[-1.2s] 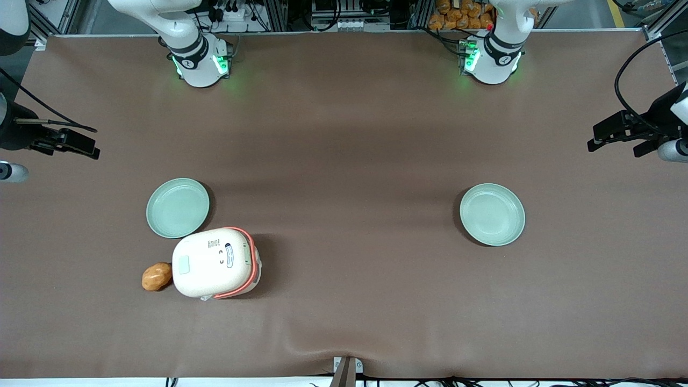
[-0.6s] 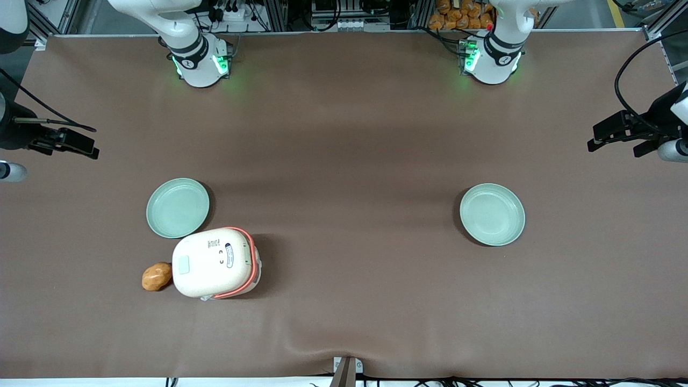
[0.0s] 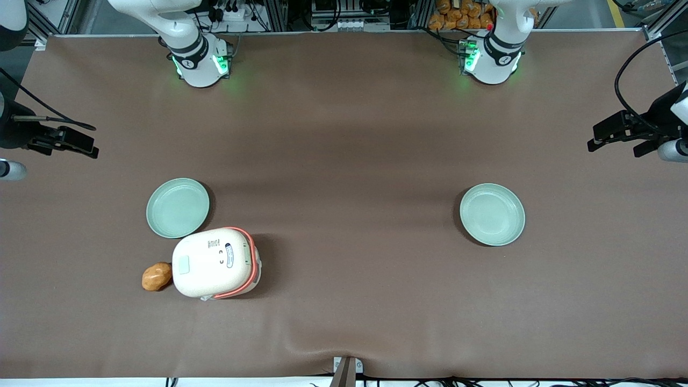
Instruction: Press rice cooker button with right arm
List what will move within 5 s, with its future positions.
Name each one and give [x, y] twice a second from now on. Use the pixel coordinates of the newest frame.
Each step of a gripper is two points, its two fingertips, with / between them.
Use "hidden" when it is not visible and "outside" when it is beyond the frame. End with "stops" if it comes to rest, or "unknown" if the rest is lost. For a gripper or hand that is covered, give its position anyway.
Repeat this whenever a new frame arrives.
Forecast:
gripper: [54, 152]/[96, 154] [42, 158]/[88, 149] [49, 173]/[96, 162] [83, 218]/[117, 209] [142, 248]/[143, 248] [168, 260]/[168, 260] [177, 264]/[177, 264] [182, 264]/[183, 264] stops

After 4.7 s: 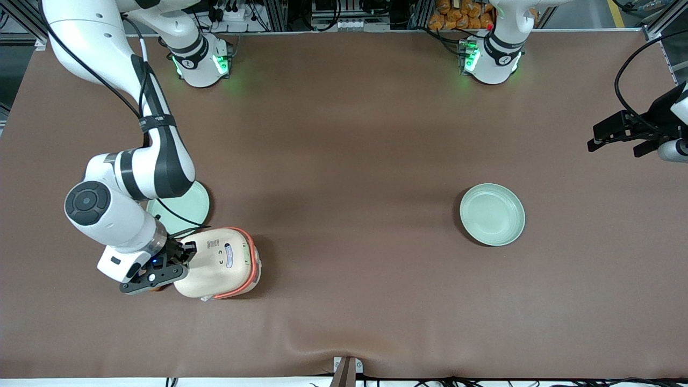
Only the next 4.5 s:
gripper: [184, 266]/[185, 266] [181, 269]/[181, 269] [168, 260]/[174, 258] [142, 240]/[176, 230] [124, 207]/[164, 195] [69, 171]/[111, 164] [54, 161]/[94, 157] [42, 154]/[83, 156] [40, 143]/[83, 145] [46, 140]/[88, 142]

